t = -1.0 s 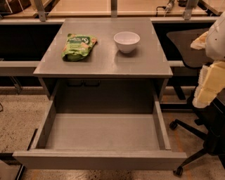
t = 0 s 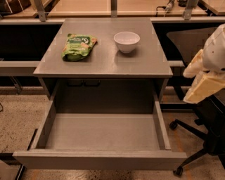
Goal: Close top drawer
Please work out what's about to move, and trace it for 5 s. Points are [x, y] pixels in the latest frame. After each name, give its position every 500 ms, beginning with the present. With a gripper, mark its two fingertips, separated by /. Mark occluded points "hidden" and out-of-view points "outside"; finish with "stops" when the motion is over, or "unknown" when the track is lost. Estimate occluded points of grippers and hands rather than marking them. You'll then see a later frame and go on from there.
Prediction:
grey top drawer: [102, 127] [102, 127] [102, 127] [102, 127] [102, 127] [102, 125] [103, 122] [103, 120] [103, 120] [103, 115] [103, 113]
robot gripper with yellow fingers: [185, 75]/[186, 100] [180, 104]/[180, 115] [178, 115]/[177, 121] [172, 126]/[172, 132] [165, 142]/[166, 148] [159, 157]/[160, 163] [158, 164]/[159, 170] [156, 168]/[158, 174] [155, 165]/[156, 172] [155, 154]/[156, 160] [155, 151]/[156, 157]

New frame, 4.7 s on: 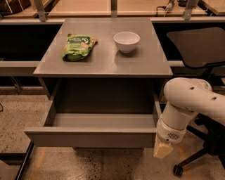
grey top drawer: [103, 113] [103, 113] [103, 110] [103, 106] [103, 105] [103, 104] [103, 104] [103, 103] [103, 99] [103, 97] [103, 96]
robot gripper with yellow fingers: [155, 150]/[156, 156] [155, 151]/[156, 157] [155, 140]/[157, 146] [156, 126]/[157, 132] [157, 118]/[157, 124] [157, 113]/[157, 118] [157, 113]/[157, 118] [156, 112]/[157, 117] [154, 108]/[155, 113] [152, 103]/[152, 108] [151, 99]/[151, 104]

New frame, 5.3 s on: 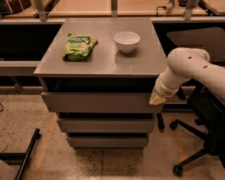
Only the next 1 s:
robot gripper with yellow fingers: [151, 99]/[151, 104] [151, 99]/[151, 106] [150, 99]/[151, 110]

